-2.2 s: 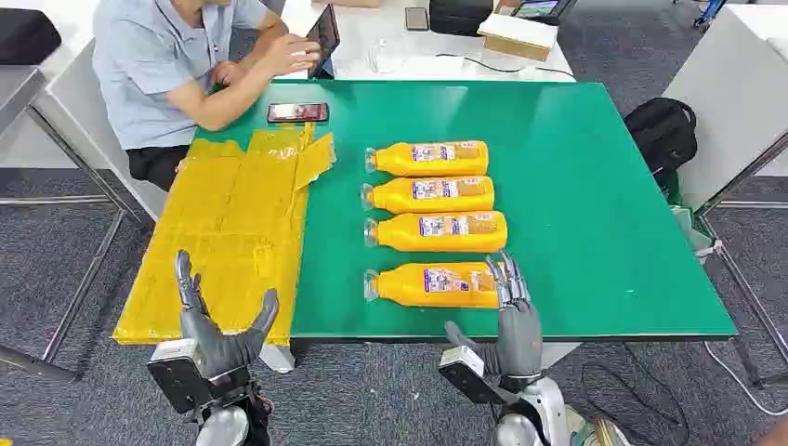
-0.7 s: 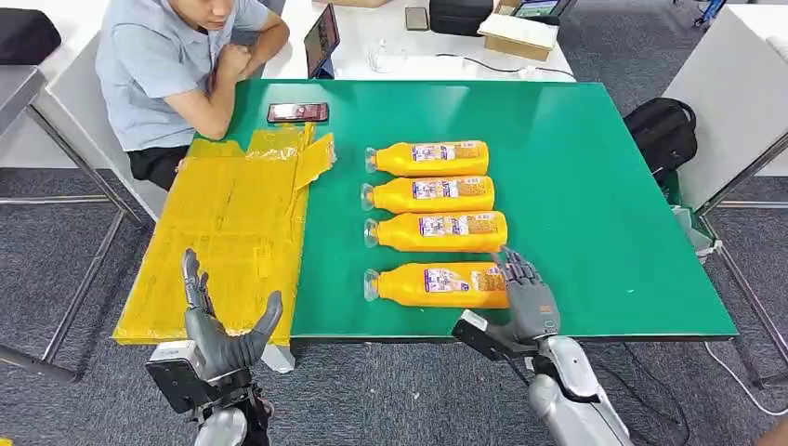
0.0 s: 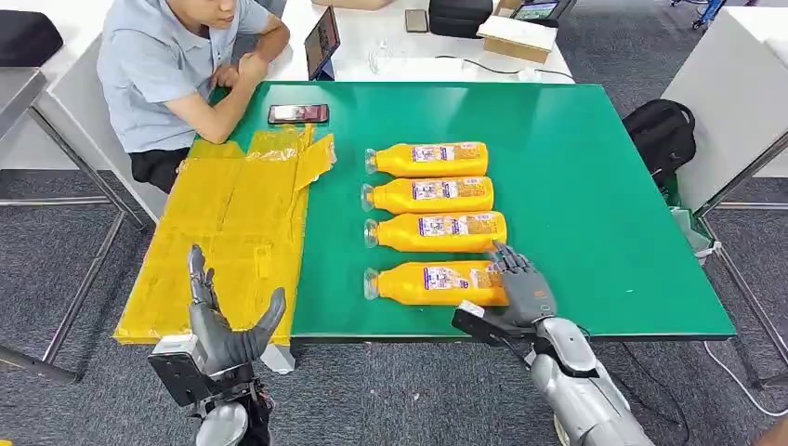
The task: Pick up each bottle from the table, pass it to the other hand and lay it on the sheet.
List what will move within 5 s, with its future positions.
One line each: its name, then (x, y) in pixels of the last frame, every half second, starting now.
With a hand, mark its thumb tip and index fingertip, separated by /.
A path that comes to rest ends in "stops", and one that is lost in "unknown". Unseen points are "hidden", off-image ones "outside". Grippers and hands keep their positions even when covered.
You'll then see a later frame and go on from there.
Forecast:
orange detergent bottle: (443, 283) (443, 278) (440, 277) (423, 254) (392, 253) (321, 290) (326, 316) (340, 326) (342, 327) (335, 322) (288, 286)
left robot hand: (281, 290)/(196, 246) (282, 287)/(199, 244) (283, 289)/(203, 245) (305, 302)/(237, 249) (358, 330)/(300, 255) (363, 327)/(300, 249) (354, 325)/(300, 237) (366, 339)/(324, 249) (377, 349)/(346, 267) (369, 340)/(341, 281) (324, 293)/(287, 263)
right robot hand: (465, 308)/(489, 251) (469, 306)/(481, 255) (467, 308)/(481, 257) (447, 300)/(473, 250) (418, 305)/(445, 249) (361, 337)/(374, 272) (347, 360)/(354, 299) (358, 369)/(363, 309) (362, 374)/(369, 307) (351, 375)/(372, 300) (357, 374)/(372, 293)

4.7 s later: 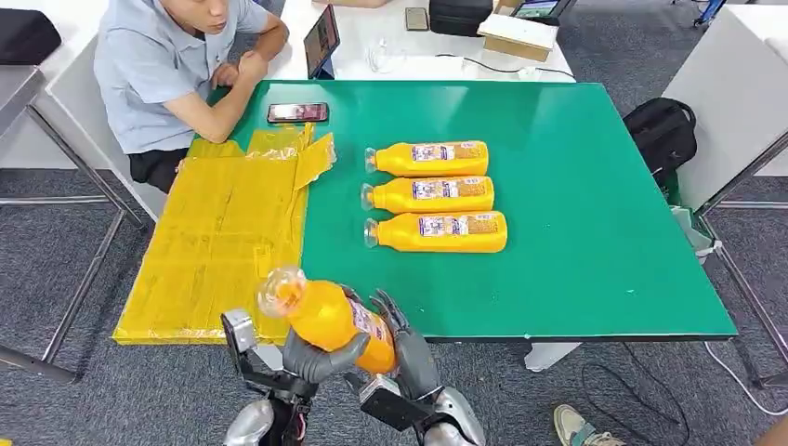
orange detergent bottle: (332, 320) (259, 264) (267, 256) (258, 253) (257, 256) (272, 257) (272, 257) (272, 257) (239, 233) (236, 144) (238, 139)
orange detergent bottle: (438, 232) (438, 232) (438, 232) (438, 232) (438, 232) (438, 232) (442, 239) (461, 274) stops
left robot hand: (366, 336)/(339, 287) (295, 265)/(252, 248) (286, 274)/(276, 229) (290, 267)/(273, 228) (303, 275)/(289, 228) (316, 286)/(305, 219) (248, 241)/(176, 206) (208, 275)/(112, 244) (217, 270)/(116, 239) (222, 280)/(123, 243) (224, 279)/(127, 240)
right robot hand: (347, 376)/(373, 297) (363, 373)/(371, 291) (358, 361)/(356, 285) (342, 373)/(338, 293) (332, 385)/(327, 303) (335, 397)/(327, 309) (346, 389)/(342, 295) (412, 314)/(426, 245) (451, 287)/(475, 223) (478, 311)/(486, 247) (485, 310)/(489, 245)
human hand on the left: (255, 53)/(265, 58) (255, 53)/(265, 58) (255, 53)/(265, 58) (255, 53)/(265, 58) (255, 53)/(265, 58) (275, 69)/(284, 76) (363, 155)/(368, 172) (398, 256)/(405, 278) (297, 222)/(292, 249) (277, 139)/(280, 155) (253, 163)/(260, 174)
human hand on the right: (220, 67)/(213, 83) (220, 67)/(213, 83) (220, 67)/(213, 83) (220, 67)/(213, 83) (220, 67)/(213, 83) (221, 66)/(214, 82) (223, 64)/(217, 80) outside (239, 69)/(236, 83) (228, 66)/(223, 84) (225, 65)/(220, 83)

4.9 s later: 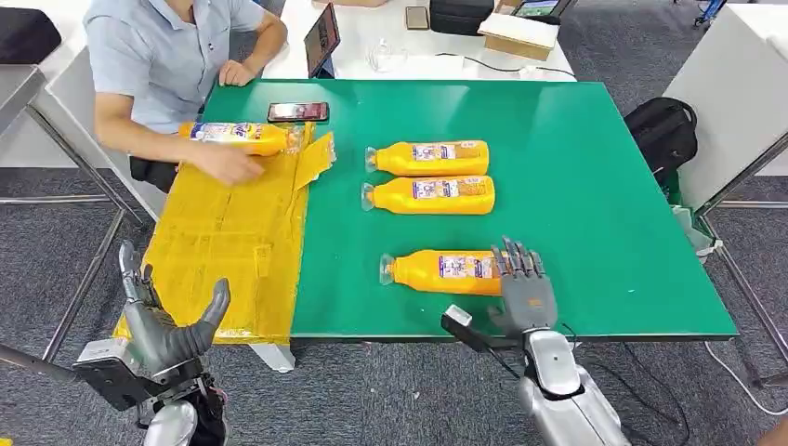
orange detergent bottle: (459, 272) (456, 265) (459, 259) (459, 257) (445, 256) (433, 248) (387, 246) (323, 272) (315, 277) (318, 282) (308, 277)
left robot hand: (224, 281)/(127, 241) (224, 270)/(129, 233) (220, 267)/(127, 231) (215, 268)/(122, 233) (229, 269)/(140, 230) (266, 276)/(188, 225) (327, 306)/(273, 232) (346, 303)/(299, 222) (342, 303)/(297, 219) (345, 301)/(319, 238) (334, 288)/(307, 237)
right robot hand: (490, 312)/(494, 248) (466, 306)/(472, 234) (459, 298)/(469, 232) (465, 290)/(474, 237) (459, 286)/(465, 241) (443, 287)/(457, 239) (396, 285)/(412, 235) (347, 319)/(356, 261) (337, 326)/(346, 267) (336, 325)/(343, 265) (308, 341)/(329, 251)
human hand on the left: (255, 159)/(262, 170) (243, 180)/(252, 190) (239, 190)/(248, 200) (239, 191)/(248, 201) (238, 190)/(246, 199) (238, 189)/(246, 197) (238, 189)/(246, 197) (238, 189)/(245, 197) (238, 189)/(245, 198) (235, 191)/(244, 201) (211, 189)/(204, 196)

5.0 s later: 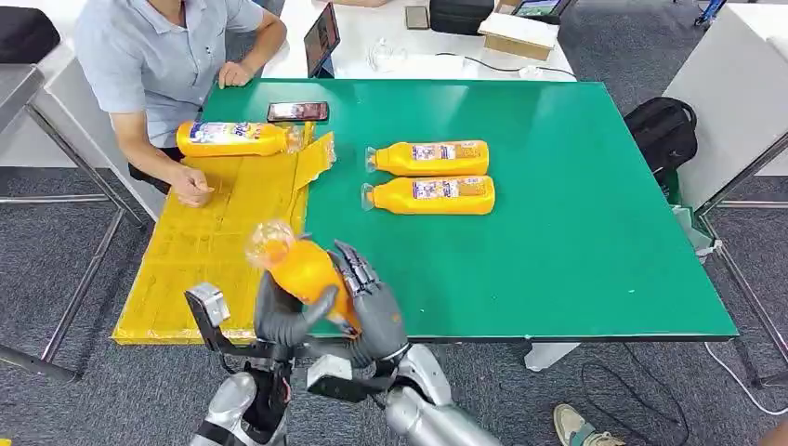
orange detergent bottle: (308, 277) (282, 261) (265, 250) (276, 258) (288, 265) (288, 266) (264, 252) (229, 217) (226, 186) (224, 165) (225, 166)
orange detergent bottle: (431, 195) (431, 195) (431, 195) (432, 196) (432, 197) (457, 236) (459, 280) (460, 283) (460, 282) (459, 280) (460, 275)
left robot hand: (334, 288)/(307, 237) (306, 271)/(295, 226) (288, 261)/(290, 218) (309, 282)/(315, 225) (331, 303)/(339, 232) (331, 267)/(307, 199) (295, 245)/(233, 186) (263, 262)/(184, 203) (254, 265)/(170, 205) (253, 263)/(167, 202) (261, 259)/(182, 196)
right robot hand: (308, 341)/(329, 251) (363, 321)/(380, 240) (404, 308)/(417, 232) (387, 318)/(398, 237) (371, 328)/(378, 243) (364, 332)/(382, 242) (380, 327)/(410, 241) (423, 320)/(443, 251) (464, 316)/(476, 251) (488, 310)/(494, 248) (482, 302)/(489, 243)
human hand on the left: (211, 189)/(204, 196) (198, 180)/(196, 188) (206, 174)/(206, 183) (294, 178)/(294, 191) (382, 182)/(382, 200) (409, 232)/(399, 254) (357, 246)/(351, 270) (286, 193)/(288, 210) (268, 106)/(274, 117) (262, 50)/(271, 58) (273, 54)/(283, 64)

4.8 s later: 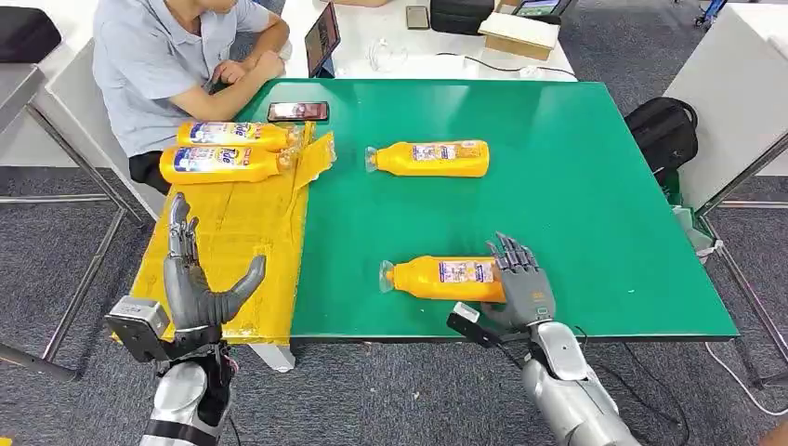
orange detergent bottle: (459, 278) (460, 269) (461, 260) (459, 240) (433, 225) (352, 244) (300, 266) (290, 280) (293, 287) (296, 280) (298, 277)
left robot hand: (260, 257)/(180, 195) (263, 261)/(186, 198) (267, 264)/(192, 202) (284, 278)/(217, 212) (351, 324)/(306, 242) (376, 334)/(336, 250) (359, 323)/(317, 233) (353, 321)/(319, 235) (355, 322)/(324, 244) (351, 307)/(308, 238) (346, 297)/(300, 234)
right robot hand: (483, 306)/(489, 243) (482, 297)/(488, 242) (481, 289)/(488, 242) (474, 282)/(488, 239) (431, 276)/(459, 233) (368, 295)/(387, 241) (336, 322)/(342, 260) (332, 340)/(333, 272) (334, 344)/(337, 277) (332, 339)/(340, 276) (330, 335)/(343, 278)
human hand on the left: (272, 53)/(282, 63) (274, 56)/(283, 65) (275, 58)/(285, 68) (272, 57)/(282, 67) (272, 54)/(282, 64) (272, 54)/(282, 64) (272, 54)/(282, 64) (271, 52)/(281, 62) (271, 22)/(283, 32) (271, 18)/(282, 28) (260, 46)/(270, 57)

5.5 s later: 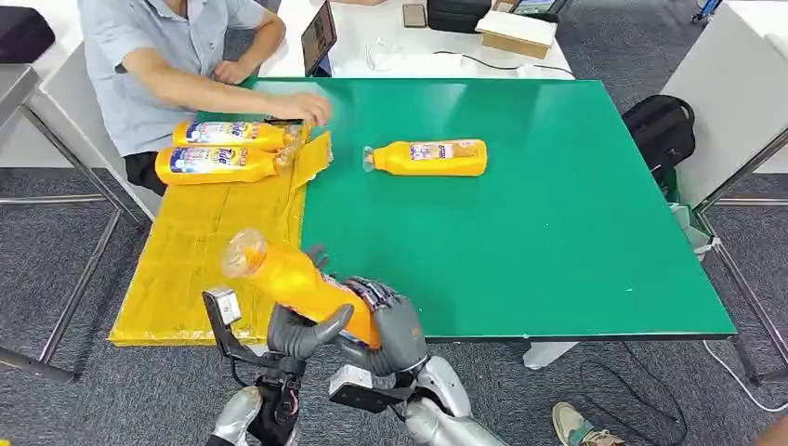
orange detergent bottle: (303, 288) (297, 274) (286, 256) (293, 258) (299, 258) (308, 255) (300, 253) (266, 248) (206, 226) (204, 195) (204, 193)
orange detergent bottle: (430, 159) (430, 159) (430, 159) (432, 162) (439, 168) (448, 176) (461, 214) (444, 277) (437, 278) stops
left robot hand: (348, 308)/(320, 249) (335, 286)/(287, 238) (304, 272)/(271, 232) (303, 275)/(292, 233) (315, 262)/(295, 212) (328, 244)/(286, 176) (268, 224)/(194, 173) (233, 251)/(146, 210) (242, 262)/(164, 217) (258, 269)/(187, 223) (272, 267)/(207, 219)
right robot hand: (334, 340)/(347, 280) (324, 367)/(348, 283) (325, 385)/(332, 300) (323, 384)/(327, 301) (321, 390)/(321, 306) (320, 399)/(314, 313) (335, 386)/(345, 286) (433, 310)/(452, 243) (469, 305)/(483, 240) (475, 311)/(491, 246) (477, 304)/(491, 239)
human hand on the left: (325, 103)/(326, 120) (377, 153)/(374, 171) (379, 157)/(374, 179) (382, 160)/(376, 183) (390, 168)/(383, 190) (399, 179)/(392, 198) (416, 222)/(412, 244) (374, 252)/(369, 276) (313, 227)/(294, 252) (299, 159)/(283, 175) (280, 39)/(288, 53)
human hand on the right: (220, 65)/(214, 80) (225, 67)/(219, 81) (225, 67)/(219, 81) (227, 69)/(221, 84) (229, 70)/(223, 85) (230, 68)/(225, 83) (237, 69)/(231, 84) (238, 70)/(233, 85) (229, 66)/(224, 83) (224, 65)/(218, 81) (223, 65)/(218, 80)

